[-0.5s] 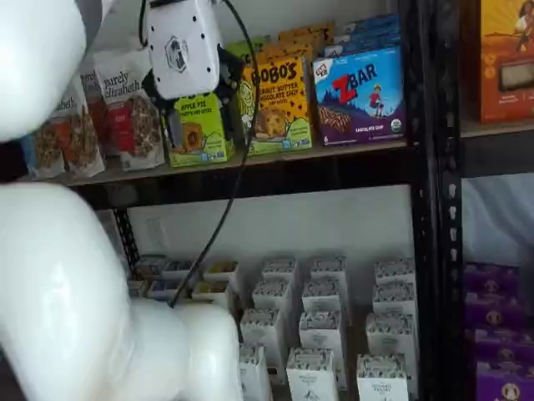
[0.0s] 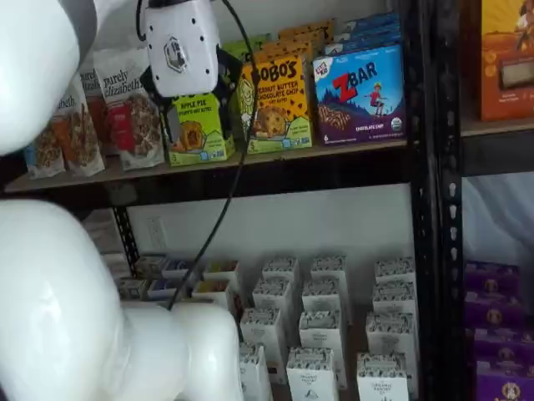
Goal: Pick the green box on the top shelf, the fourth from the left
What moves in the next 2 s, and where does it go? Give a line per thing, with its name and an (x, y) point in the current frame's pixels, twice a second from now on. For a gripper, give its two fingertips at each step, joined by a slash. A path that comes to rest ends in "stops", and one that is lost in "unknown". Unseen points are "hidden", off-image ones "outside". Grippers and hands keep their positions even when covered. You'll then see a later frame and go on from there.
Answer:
white gripper with black fingers: (174, 143)/(226, 138) (166, 138)/(219, 134) (163, 128)/(212, 126) (165, 118)/(210, 114) (166, 113)/(209, 106)

